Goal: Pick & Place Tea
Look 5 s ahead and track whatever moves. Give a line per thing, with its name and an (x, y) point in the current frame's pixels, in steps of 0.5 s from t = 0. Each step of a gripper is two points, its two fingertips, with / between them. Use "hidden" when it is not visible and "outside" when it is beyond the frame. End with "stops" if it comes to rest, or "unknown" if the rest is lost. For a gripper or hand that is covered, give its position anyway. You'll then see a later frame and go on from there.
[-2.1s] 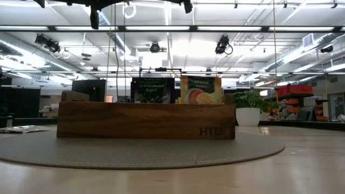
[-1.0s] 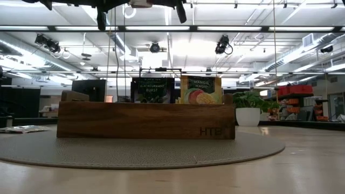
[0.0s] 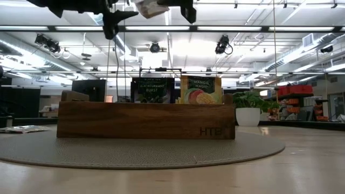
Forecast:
beige vanilla tea packet: (152, 8) (151, 4) (146, 7) (130, 17) (123, 41) (115, 65) (109, 93) (109, 112) (108, 110) (109, 115) (109, 115)
robot's left gripper: (137, 15)/outside (141, 15)/outside (143, 1)/(143, 1) (127, 8)/(127, 8) (110, 23)/(110, 23) (106, 54)/(106, 54) (115, 79)/(115, 79) (112, 101)/(112, 101) (111, 94)/(113, 88) (125, 48)/(127, 38) (123, 25)/(125, 16)
robot's right gripper: (159, 3)/(159, 3) outside (155, 3)/(155, 3) outside outside outside outside outside outside outside (197, 11)/(200, 25)

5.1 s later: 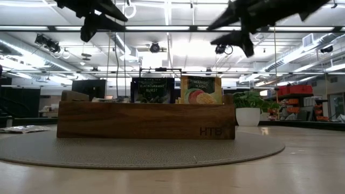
beige vanilla tea packet: hidden hidden hidden hidden hidden hidden hidden hidden hidden (158, 59) (171, 29)
robot's left gripper: (124, 29)/(127, 21) (113, 63)/(118, 58) (113, 88)/(119, 84) (109, 113)/(116, 109) (105, 120)/(112, 117) (110, 123)/(116, 120) (116, 123)/(116, 123) (127, 108)/(127, 108) (136, 85)/(136, 85) (148, 60)/(148, 60) (162, 30)/(162, 30)
robot's right gripper: (205, 28)/(209, 41) (215, 39)/(219, 52) (215, 44)/(220, 56) (216, 47)/(221, 58) (217, 48)/(221, 59) (218, 50)/(222, 61) (218, 50)/(222, 61) (218, 50)/(222, 61) (218, 52)/(223, 62) (215, 43)/(219, 55) (211, 22)/(212, 37)

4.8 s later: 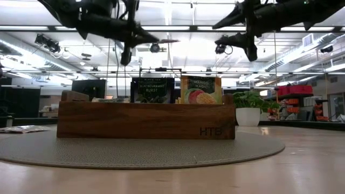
beige vanilla tea packet: (166, 41) (177, 10) (178, 0) (180, 1) (184, 4) (187, 10) (187, 11) (188, 12) (180, 15) (159, 20) (137, 26)
robot's left gripper: (158, 41)/(158, 41) (167, 13)/(167, 13) outside outside outside (166, 7)/outside (174, 8)/outside (180, 18)/(180, 5) (179, 10)/(179, 9) (157, 5)/(157, 4) (134, 16)/(134, 16)
robot's right gripper: (212, 30)/(215, 43) (205, 1)/(205, 17) outside/(186, 6) outside/(185, 0) (189, 5)/(189, 6) (192, 11)/(192, 11) (192, 12)/(192, 12) (191, 12)/(191, 12) (192, 11)/(192, 14) outside/(199, 13) (209, 9)/(212, 20)

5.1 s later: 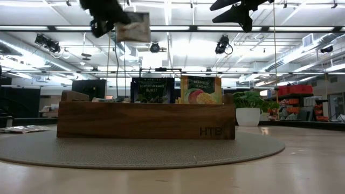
beige vanilla tea packet: (133, 27) (108, 59) (104, 78) (104, 90) (106, 98) (107, 107) stops
robot's left gripper: (128, 23)/(128, 23) (104, 53)/(104, 53) (98, 70)/(98, 69) (102, 91)/(102, 91) (102, 100)/(101, 97) (112, 74)/(112, 66) (129, 53)/(131, 46) (135, 68)/(140, 60) (138, 96)/(147, 84) (152, 106)/(162, 97) (151, 114)/(160, 107)
robot's right gripper: (210, 10)/(212, 21) (210, 13)/(213, 24) (210, 14)/(213, 25) (211, 14)/(214, 25) (211, 15)/(214, 26) (211, 17)/(214, 27) (211, 19)/(215, 29) (209, 24)/(213, 34) (208, 29)/(212, 38) (209, 30)/(213, 39) (211, 33)/(215, 41)

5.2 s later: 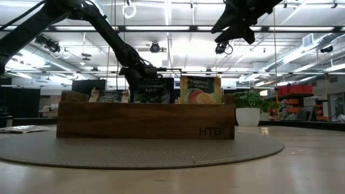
robot's left gripper: (148, 119)/(158, 112) (143, 124)/(153, 120) (148, 124)/(148, 123) (151, 114)/(153, 114) (149, 116)/(155, 115) (141, 122)/(148, 120) (145, 127)/(152, 126) (147, 128)/(148, 128) (155, 114)/(155, 114) (169, 82)/(169, 82) (178, 42)/(178, 42)

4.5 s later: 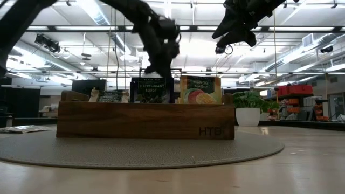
beige vanilla tea packet: hidden (183, 43) (171, 25) (140, 32) (115, 48) (111, 70) (106, 92) (106, 97) (106, 110) stops
robot's left gripper: (169, 82)/(169, 82) (178, 42)/(178, 42) (164, 23)/(164, 23) (136, 30)/(136, 30) (107, 45)/(107, 45) (101, 65)/(102, 65) (102, 82)/(102, 82) (102, 85)/(103, 84) (97, 88)/(100, 84) (73, 69)/(74, 63) (34, 78)/(25, 73)

